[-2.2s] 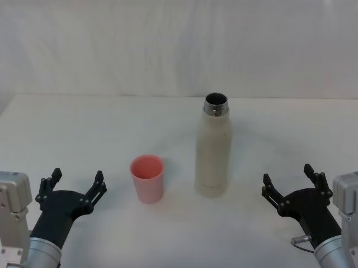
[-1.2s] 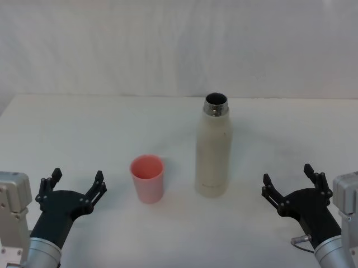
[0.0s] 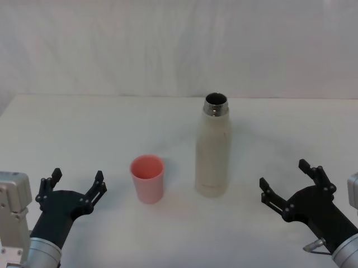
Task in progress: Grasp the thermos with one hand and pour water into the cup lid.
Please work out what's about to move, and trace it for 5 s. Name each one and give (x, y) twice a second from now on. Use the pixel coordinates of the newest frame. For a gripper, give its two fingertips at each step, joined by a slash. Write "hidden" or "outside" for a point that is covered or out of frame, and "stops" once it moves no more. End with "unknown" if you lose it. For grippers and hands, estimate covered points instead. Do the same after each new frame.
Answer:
robot's right gripper: (263, 175)/(301, 159) (246, 177)/(280, 160) (231, 172)/(263, 156) (224, 165)/(255, 151) (213, 160)/(244, 145) (207, 156)/(238, 141) (204, 153)/(235, 139) (203, 151)/(233, 138) (200, 148)/(230, 135) (197, 143)/(227, 131) (195, 140)/(225, 129)

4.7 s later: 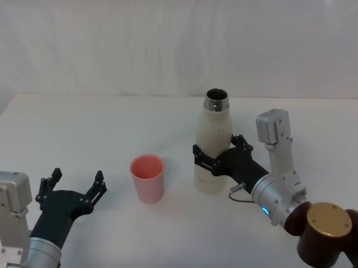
cream thermos bottle with steel neck: (213, 143) (212, 143) (211, 143) (210, 143) (211, 142) (211, 142) (214, 140) (220, 138) (227, 141) (225, 147) (215, 152)
robot's right gripper: (196, 141)/(226, 129) (195, 141)/(225, 129) (192, 140)/(222, 129) (192, 139)/(222, 129) (192, 139)/(222, 129) (193, 139)/(221, 129) (194, 140)/(222, 129) (202, 136)/(232, 123) (212, 143)/(242, 122) (211, 151)/(238, 127) (204, 157)/(227, 129)

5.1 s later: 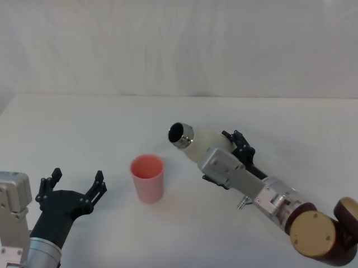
cream thermos bottle with steel neck: (213, 152) (210, 152) (211, 152) (211, 151) (211, 150) (211, 148) (208, 146) (203, 143) (205, 143) stops
robot's right gripper: (204, 158)/(226, 130) (202, 159)/(221, 130) (203, 159)/(219, 129) (203, 158)/(218, 127) (202, 157)/(216, 126) (204, 155)/(216, 124) (201, 152)/(211, 121) (197, 150)/(205, 120) (199, 149)/(207, 119) stops

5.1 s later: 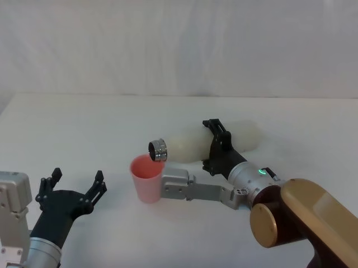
cream thermos bottle with steel neck: (207, 142) (206, 140) (207, 138) (207, 137) (206, 136) (206, 136) (205, 135) (206, 135) (208, 133) (209, 131) (210, 130)
robot's right gripper: (202, 149)/(208, 118) (201, 147)/(206, 116) (203, 144)/(207, 114) (203, 143)/(207, 113) (202, 143)/(206, 112) (202, 143)/(206, 112) (202, 142)/(205, 111) (202, 142)/(205, 111) (203, 142)/(205, 112) (202, 142)/(207, 112) (204, 136)/(215, 105)

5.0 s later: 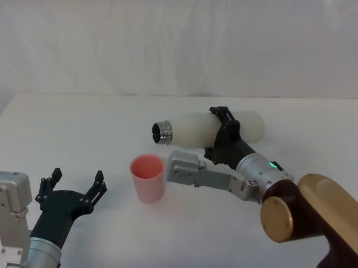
cream thermos bottle with steel neck: (210, 130) (231, 123) (249, 120) (252, 122) (234, 122) (218, 128) (213, 134) (208, 140) (206, 144) (206, 146) (206, 148)
robot's right gripper: (204, 136)/(215, 105) (218, 127)/(240, 97) (236, 125)/(268, 101) (234, 124)/(267, 110) (214, 123)/(245, 111) (197, 127)/(226, 116) (190, 132)/(219, 121) (188, 140)/(217, 129) (188, 141)/(216, 130) (187, 144)/(216, 133) (187, 146)/(215, 135)

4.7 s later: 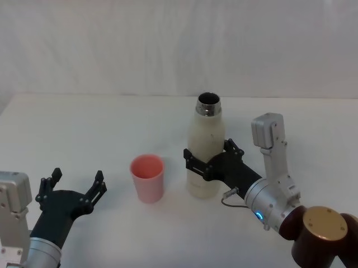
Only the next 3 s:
robot's right gripper: (187, 145)/(215, 134) (187, 146)/(215, 135) (187, 146)/(216, 134) (186, 146)/(216, 134) (193, 147)/(223, 134) (209, 158)/(240, 145) (243, 171)/(275, 162)

